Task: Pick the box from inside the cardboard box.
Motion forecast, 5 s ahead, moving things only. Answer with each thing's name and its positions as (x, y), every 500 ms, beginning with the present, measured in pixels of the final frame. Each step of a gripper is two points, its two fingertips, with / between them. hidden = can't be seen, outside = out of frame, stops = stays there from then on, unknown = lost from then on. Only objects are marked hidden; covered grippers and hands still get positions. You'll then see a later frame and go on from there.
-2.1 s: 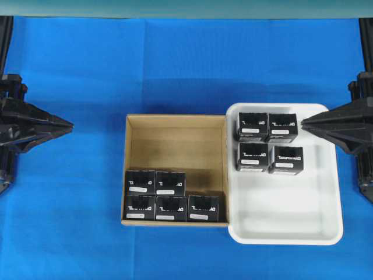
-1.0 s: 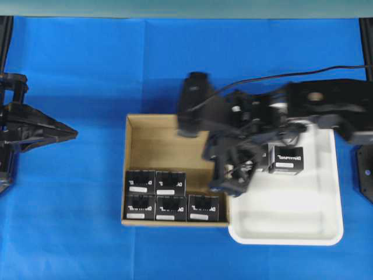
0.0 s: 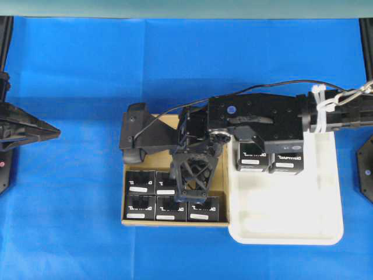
small black box with white label: (170, 183) (170, 183) (170, 183) (170, 183) (170, 178) (171, 167) (171, 168) (170, 168) (170, 168) (170, 168) (171, 161)
robot's right gripper: (177, 176)/(177, 161) (172, 184)/(172, 145) (167, 196)/(168, 159) (169, 196)/(170, 159) (167, 184)/(169, 148) (169, 172)/(170, 137) (168, 178)/(168, 142) (167, 181)/(167, 145) (173, 185)/(167, 149) (174, 186)/(167, 152) (168, 178)/(164, 156)

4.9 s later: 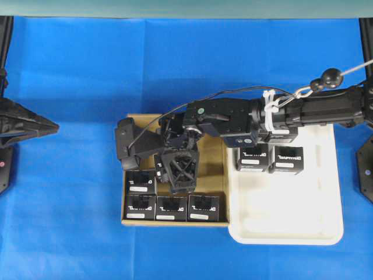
small black box with white label: (170, 167) (178, 130) (241, 166) (256, 184) (259, 191) (254, 191) stops
robot's right gripper: (168, 179)/(163, 157) (176, 147)/(172, 121) (240, 178)/(236, 151) (262, 202)/(258, 176) (253, 204)/(250, 180) (250, 202)/(248, 179) (249, 199)/(247, 176) (247, 205)/(245, 170) (239, 206)/(236, 169) (224, 196)/(222, 155) (200, 178)/(199, 133)

